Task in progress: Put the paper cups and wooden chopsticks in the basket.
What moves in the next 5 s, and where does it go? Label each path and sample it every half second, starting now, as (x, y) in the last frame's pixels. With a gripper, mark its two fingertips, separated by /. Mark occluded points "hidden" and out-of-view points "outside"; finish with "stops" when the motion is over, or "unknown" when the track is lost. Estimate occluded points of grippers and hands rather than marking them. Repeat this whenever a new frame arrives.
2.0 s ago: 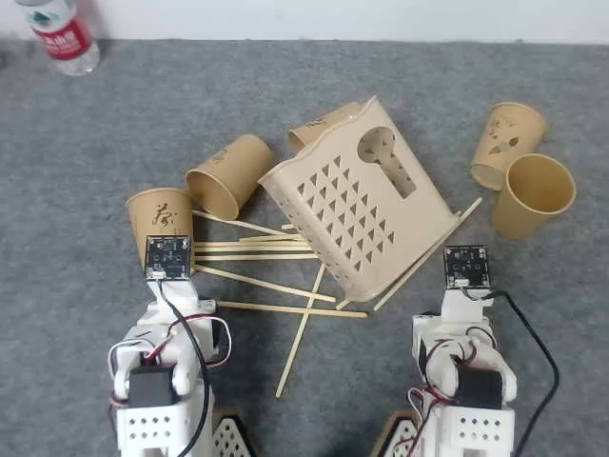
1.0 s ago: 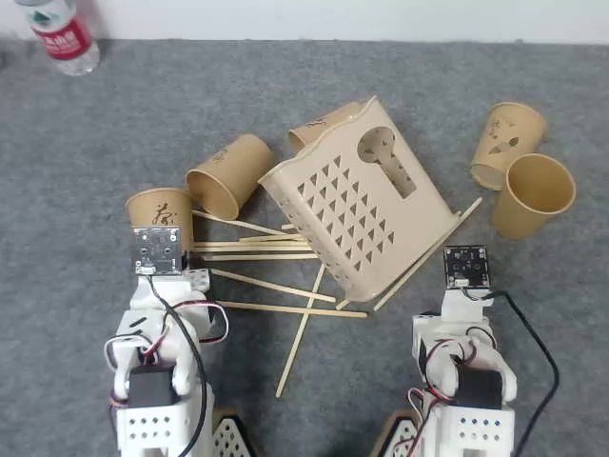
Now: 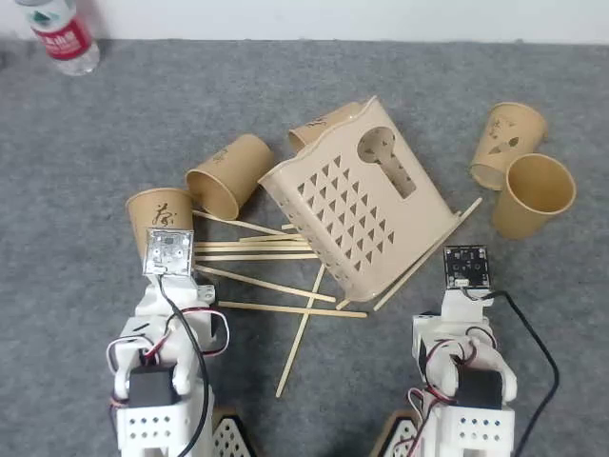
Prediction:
beige perforated plastic basket: (360, 198) (360, 198) (360, 198) (360, 198) (360, 198) (360, 198) (359, 192) (357, 181) (374, 209) (396, 247) (410, 283)
right gripper: (451, 284)/(462, 284) (448, 265)/(477, 254) (450, 233)/(486, 224) (418, 196)/(455, 179) (400, 148)/(438, 124) (387, 151)/(414, 132) (383, 145)/(403, 129) (383, 134)/(402, 118) (421, 164)/(444, 145) (468, 205)/(497, 181) (482, 225)/(510, 206)

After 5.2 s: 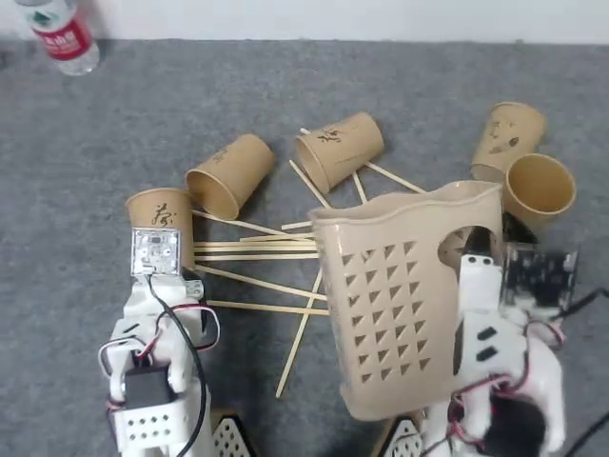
beige perforated plastic basket: (414, 297) (421, 246) (438, 252) (433, 284) (437, 300) (445, 318) (450, 327) stops
right gripper: (479, 228)/(504, 213) (490, 198)/(518, 178) (504, 223)/(533, 207) (491, 259)/(519, 246) (490, 300)/(527, 281) (505, 333)/(550, 306) (516, 349)/(571, 318) (495, 374)/(571, 321) (550, 309)/(599, 299) (559, 256)/(603, 253) (541, 258)/(582, 252)

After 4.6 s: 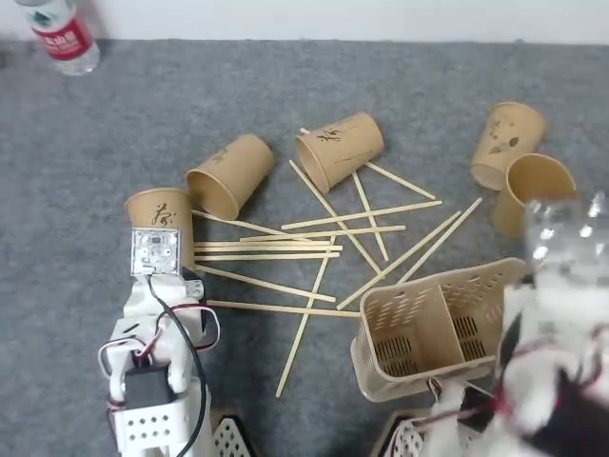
beige perforated plastic basket: (450, 328) (450, 329) (451, 330) (444, 319) (428, 290) (423, 273) (421, 269) (431, 273) (440, 276) stops
wooden chopstick: (287, 309) (287, 309) (287, 309) (283, 308) (273, 305) (271, 302) stops
right gripper: (557, 248)/(601, 243) (537, 260)/(577, 254) (516, 273)/(552, 265) (501, 272)/(532, 264) (493, 249)/(519, 244) (490, 236)/(513, 232) (481, 235)/(505, 227) (490, 240)/(520, 231) (521, 228)/(561, 224) (556, 193)/(595, 197) (552, 189)/(588, 195)

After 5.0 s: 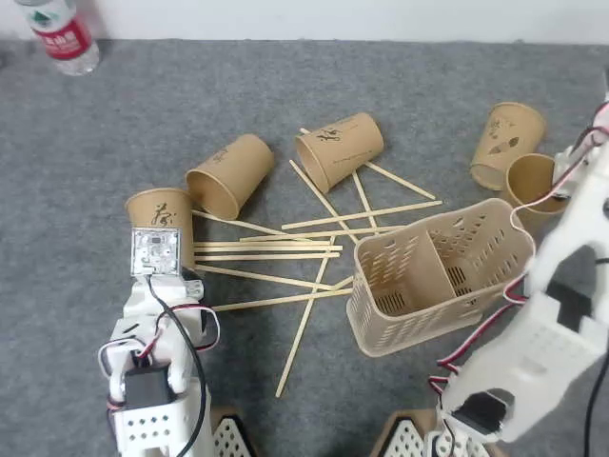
brown paper cup: (534, 195) (526, 192) (560, 149) (550, 173) (468, 243) (475, 245) stops
right gripper: (552, 189)/(588, 195) (540, 195)/(558, 200) (578, 163)/(593, 168) (580, 176)/(599, 167) (502, 249)/(520, 244) (507, 253)/(532, 245) (522, 242)/(555, 235) (567, 180)/(602, 180) (555, 137)/(590, 136) (546, 130)/(580, 125) (538, 124)/(571, 114)

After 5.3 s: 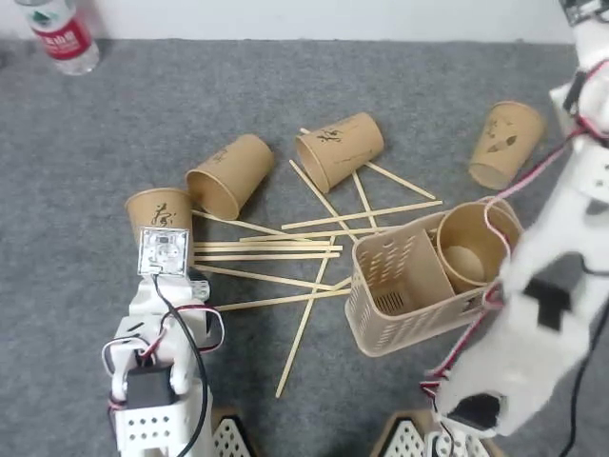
beige perforated plastic basket: (439, 276) (439, 276) (439, 276) (439, 276) (439, 276) (411, 224) (340, 94) (287, 61) (245, 91) (234, 110) (229, 111)
brown paper cup: (480, 248) (480, 248) (480, 248) (480, 248) (479, 247) (449, 194) (374, 63) (316, 29) (268, 57) (260, 72) (249, 64)
brown paper cup: (229, 176) (229, 176) (229, 176) (229, 176) (229, 176) (229, 176) (229, 176) (229, 176) (229, 176) (247, 185) (256, 189)
left gripper: (175, 265)/(187, 265) (174, 249)/(220, 248) (217, 209)/(266, 221) (290, 205)/(338, 220) (344, 232)/(377, 248) (329, 210)/(350, 219) (252, 111)/(270, 114) (208, 82)/(224, 83) (187, 100)/(200, 101) (183, 108)/(194, 111) (166, 108)/(191, 110)
right gripper: (563, 114)/(598, 107) (566, 209)/(601, 209) (561, 284)/(590, 286) (541, 300)/(559, 303) (533, 299)/(547, 302) stops

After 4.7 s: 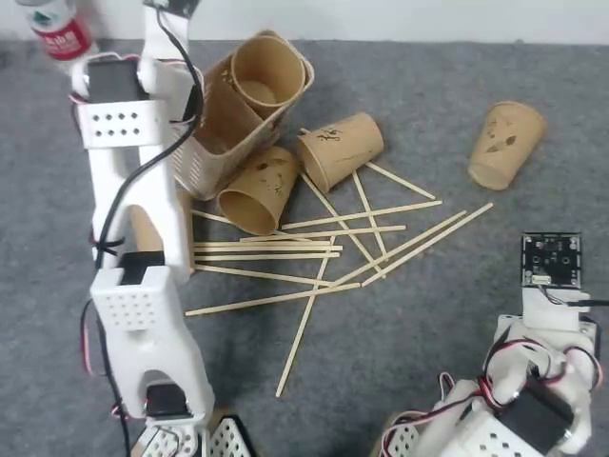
beige perforated plastic basket: (238, 114) (223, 109) (211, 108) stops
brown paper cup: (266, 74) (238, 57) (229, 55) stops
brown paper cup with leaf print: (506, 145) (506, 145) (506, 145) (506, 145) (506, 145) (495, 141) (479, 136) (462, 130) (457, 132) (460, 157) (480, 203)
brown paper cup with calligraphy: (162, 234) (162, 234) (162, 234) (162, 234) (162, 234) (163, 234) (166, 234) (169, 234) (180, 236) stops
left gripper: (186, 109)/(197, 112) (152, 107)/(187, 109) (71, 62)/(116, 57) (51, 164)/(101, 169) (60, 209)/(111, 216) (79, 208)/(128, 210) (84, 211)/(133, 211) (86, 219)/(135, 221) (96, 218)/(146, 221) (105, 216)/(155, 221) (114, 218)/(159, 221)
right gripper: (529, 299)/(542, 302) (530, 297)/(543, 300) (550, 271)/(571, 274) (539, 180)/(568, 179) (537, 131)/(568, 129) (529, 127)/(561, 126) (534, 118)/(567, 119) (552, 100)/(585, 103) (488, 106)/(520, 104) (456, 127)/(483, 121) (491, 153)/(513, 142)

